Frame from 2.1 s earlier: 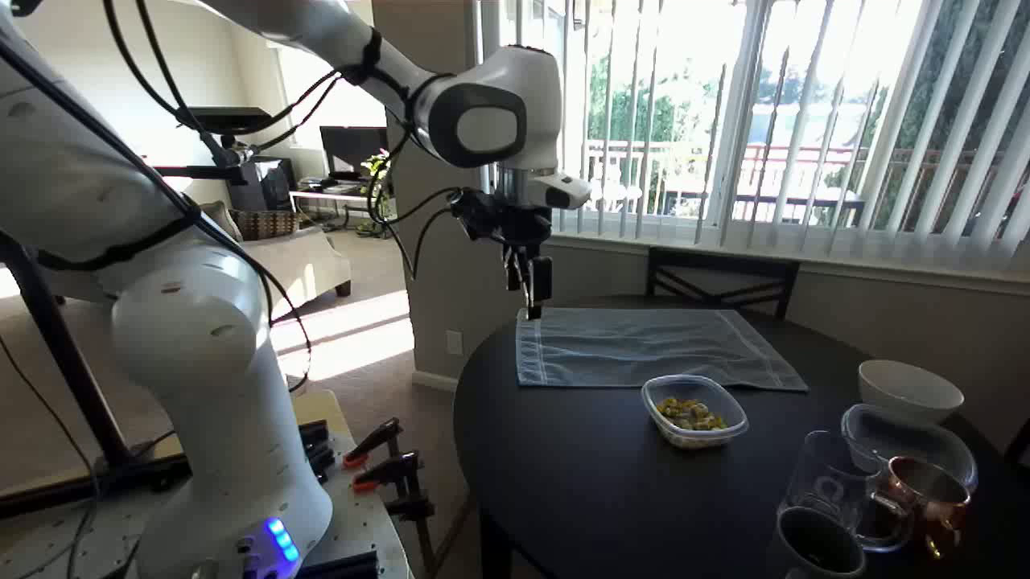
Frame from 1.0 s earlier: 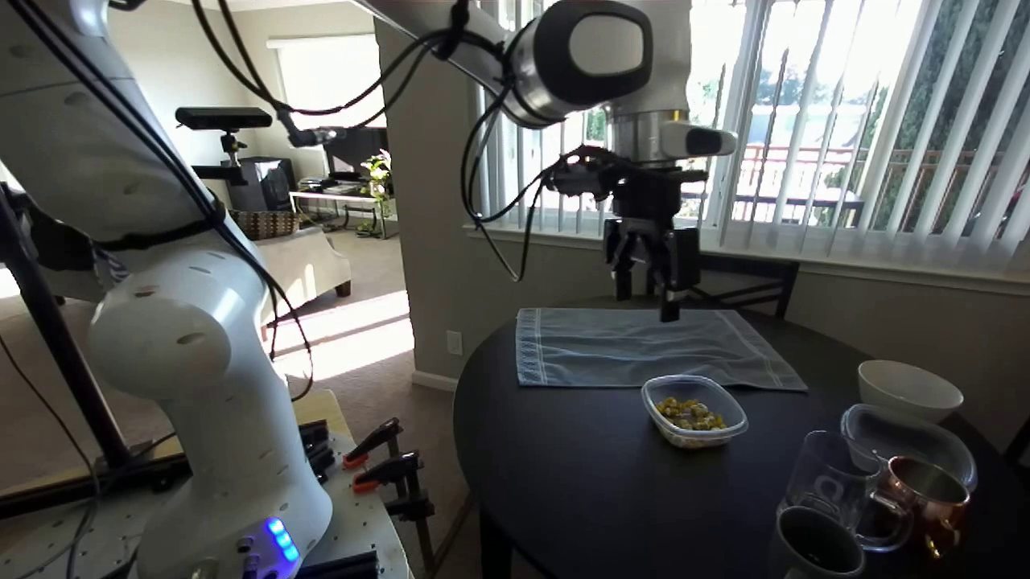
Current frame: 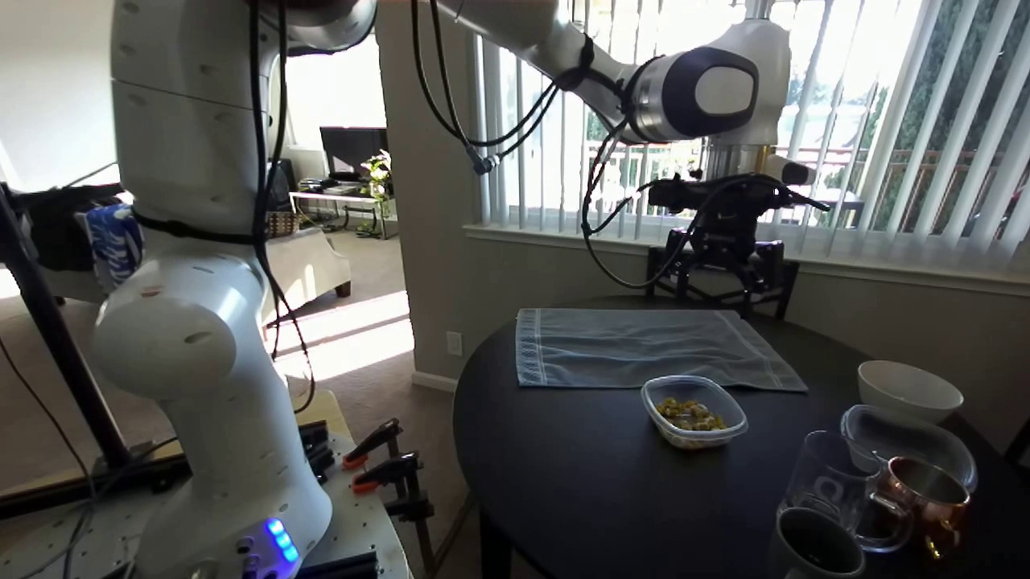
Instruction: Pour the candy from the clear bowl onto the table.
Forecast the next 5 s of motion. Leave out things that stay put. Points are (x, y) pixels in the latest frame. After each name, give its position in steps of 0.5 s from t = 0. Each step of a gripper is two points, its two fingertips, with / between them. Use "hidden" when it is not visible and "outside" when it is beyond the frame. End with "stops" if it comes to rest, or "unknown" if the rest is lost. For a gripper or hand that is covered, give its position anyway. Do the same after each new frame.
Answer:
gripper: (743, 317)/(683, 302) (766, 308)/(704, 300) (799, 339)/(743, 330) (795, 375)/(750, 352) (753, 410)/(721, 376) (742, 418)/(710, 383) (720, 432)/(692, 395) (720, 455)/(693, 417) (738, 459)/(707, 423) (735, 466)/(715, 445) (738, 450)/(733, 446)

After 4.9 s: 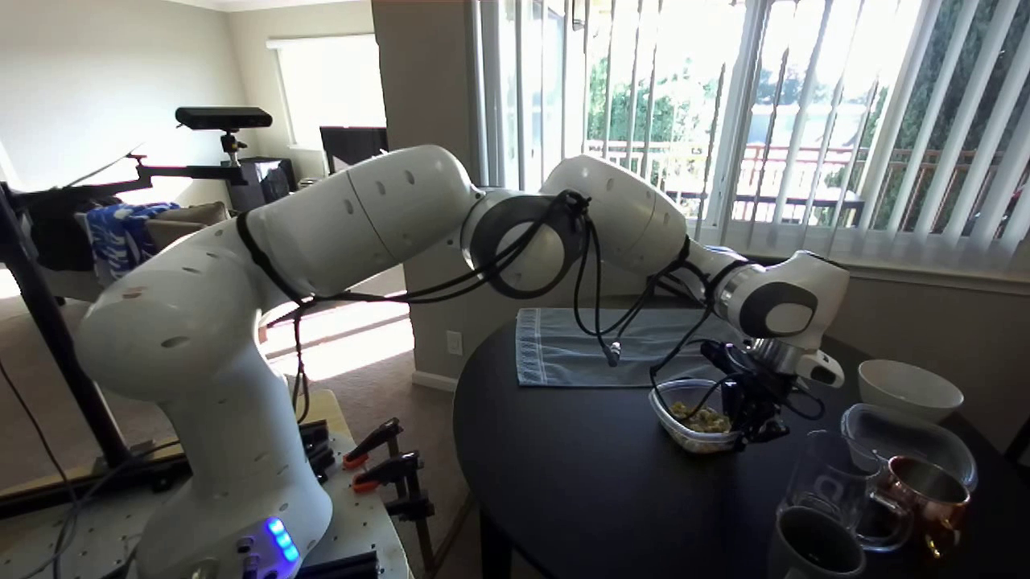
clear plastic bowl: (700, 415) (709, 410) (719, 357) (718, 356) (735, 345) (747, 317) (748, 315) (748, 312) (757, 315) (774, 316) (785, 314)
yellow wrapped candies: (700, 421) (709, 421) (716, 367) (714, 367) (732, 357) (745, 326) (745, 322) (744, 318) (754, 328) (775, 330) (787, 329)
gripper: (737, 453)/(731, 446) (750, 432)/(748, 430) (764, 359)/(761, 358) (766, 360)/(763, 360) (784, 336)/(780, 336) (793, 304)/(790, 305) (794, 304)/(791, 304) (785, 296)/(783, 297) (794, 292)/(791, 294) (808, 287)/(805, 289) (815, 286)/(812, 288)

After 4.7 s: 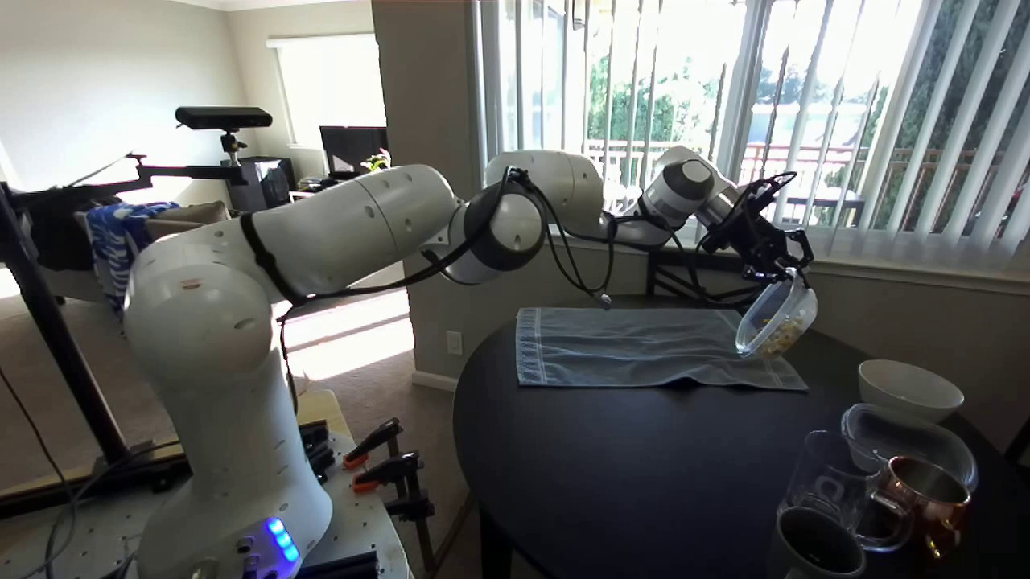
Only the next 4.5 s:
clear plastic bowl: (777, 317) (791, 312) (803, 316) (807, 324) (797, 336) (804, 336) (810, 341) (813, 342) (817, 337) (819, 335)
yellow wrapped candies: (781, 331) (793, 327) (805, 329) (802, 345) (774, 373) (768, 381) (744, 414) (718, 443) (712, 448) (708, 450)
gripper: (812, 288)/(809, 290) (823, 282)/(821, 284) (843, 280)/(841, 282) (840, 297)/(838, 299) (835, 306)/(832, 308) (835, 299)/(832, 301) (849, 306)/(847, 309) (851, 289)/(849, 293) (858, 282)/(856, 286) (857, 294)/(854, 298)

